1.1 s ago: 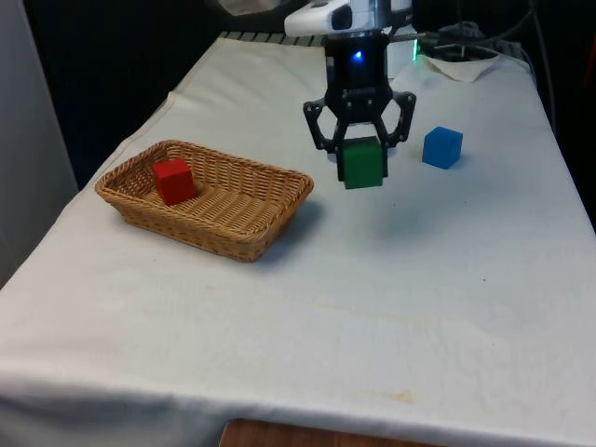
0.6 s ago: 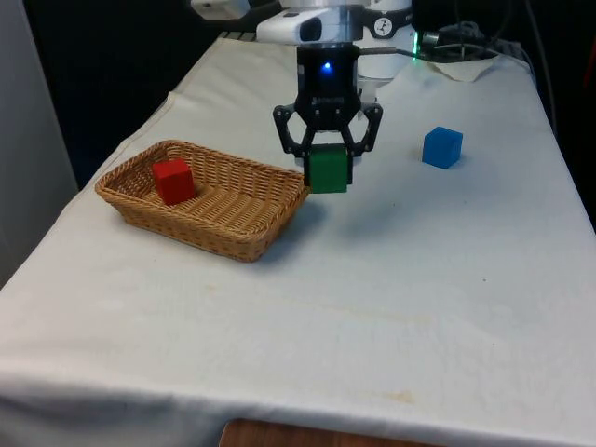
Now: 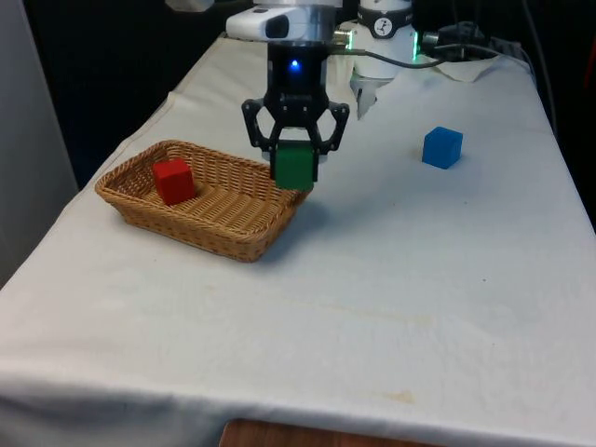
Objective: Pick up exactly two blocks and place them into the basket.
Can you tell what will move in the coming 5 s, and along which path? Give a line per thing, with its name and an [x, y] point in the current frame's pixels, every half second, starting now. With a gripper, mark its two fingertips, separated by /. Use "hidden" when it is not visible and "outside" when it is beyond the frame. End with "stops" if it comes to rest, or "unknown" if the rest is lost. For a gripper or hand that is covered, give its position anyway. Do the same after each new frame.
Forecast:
green block: [294, 165] [264, 159] [237, 158] [234, 171] [231, 184] [229, 195] stops
robot gripper: [273, 176]/[316, 178] [242, 170]/[284, 174] [215, 167]/[256, 174] [209, 173]/[256, 183] [204, 179]/[256, 191] [198, 183]/[255, 197] [208, 168]/[268, 182] [223, 151]/[287, 164] [238, 138]/[305, 150] [253, 137]/[322, 154] [273, 140]/[343, 160]

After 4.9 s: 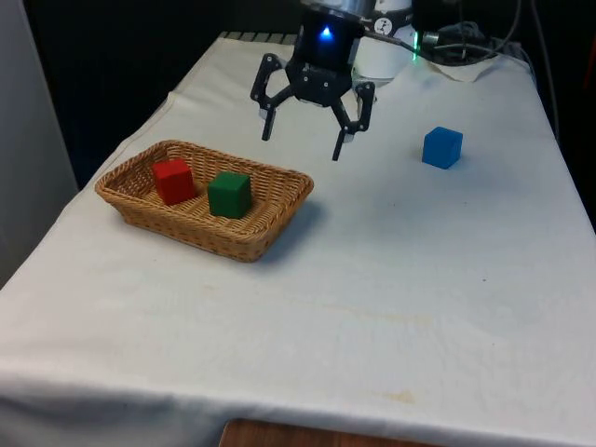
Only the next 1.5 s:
robot gripper: [265, 139]/[335, 158] [303, 147]/[375, 166] [341, 155]/[414, 173] [371, 162]/[446, 179]

